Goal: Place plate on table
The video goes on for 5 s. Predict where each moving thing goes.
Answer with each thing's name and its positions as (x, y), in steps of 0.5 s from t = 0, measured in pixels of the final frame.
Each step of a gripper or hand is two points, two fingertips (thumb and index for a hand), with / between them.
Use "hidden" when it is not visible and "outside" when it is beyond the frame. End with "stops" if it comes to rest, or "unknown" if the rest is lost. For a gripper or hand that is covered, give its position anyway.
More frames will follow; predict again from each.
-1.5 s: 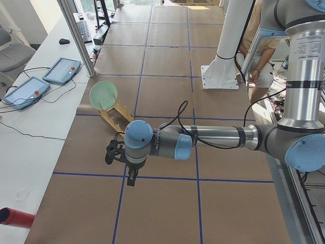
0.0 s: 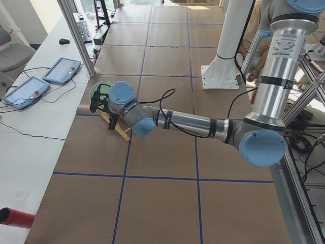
light green plate: (103, 95) (103, 95) (103, 95) (103, 95) (103, 95) (101, 87) (101, 79) (124, 74) (138, 78) (149, 85) (160, 92)
black robot gripper: (111, 130)/(114, 126) (116, 103)/(120, 101) (112, 98)/(115, 96) (107, 94)/(110, 92) (102, 91)/(104, 89) (100, 82)/(101, 81) (100, 73)/(101, 72) (118, 65)/(120, 64) (132, 68)/(133, 67) (144, 75)/(145, 74) (156, 83)/(156, 81)

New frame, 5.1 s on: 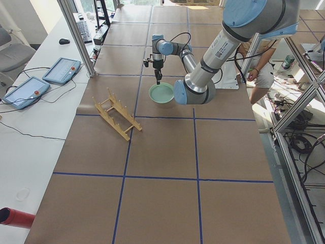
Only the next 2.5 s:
black robot gripper: (158, 84)/(158, 83) (144, 85)/(145, 83) (129, 89)/(131, 88) (112, 127)/(116, 129) (127, 151)/(129, 151) (141, 176)/(142, 174)
human hand: (247, 77)/(248, 81) (247, 77)/(248, 81) (247, 77)/(248, 81) outside outside (254, 70)/(255, 74)

